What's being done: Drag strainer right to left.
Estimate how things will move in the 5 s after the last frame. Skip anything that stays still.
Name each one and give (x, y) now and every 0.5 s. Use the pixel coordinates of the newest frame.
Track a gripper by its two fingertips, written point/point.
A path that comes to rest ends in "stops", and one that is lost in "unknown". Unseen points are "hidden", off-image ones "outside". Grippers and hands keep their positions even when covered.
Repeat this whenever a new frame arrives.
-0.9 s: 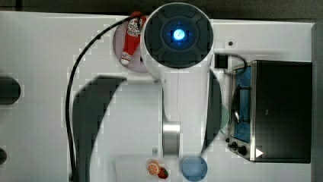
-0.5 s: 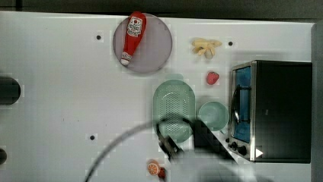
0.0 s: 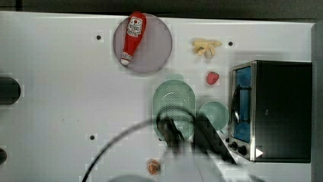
green oval strainer: (174, 111) (174, 111) (174, 111) (174, 111) (166, 109) (156, 108) (143, 107) (128, 107) (113, 106) (98, 105) (85, 105)
gripper: (191, 159)/(171, 127) (174, 143)/(166, 119) (168, 120)/(163, 99) (161, 125)/(160, 105) (154, 118)/(153, 98) (141, 120)/(140, 100) (126, 115)/(126, 95) (115, 121)/(114, 101) (101, 118)/(101, 97) (85, 114)/(86, 94) (70, 114)/(71, 94)

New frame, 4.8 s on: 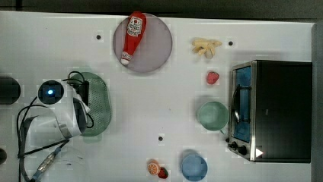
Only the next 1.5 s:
green oval strainer: (90, 104) (76, 107) (68, 109) (68, 109)
gripper: (76, 113)/(76, 93) (62, 116)/(63, 96) (56, 118)/(57, 98) (66, 114)/(62, 93)

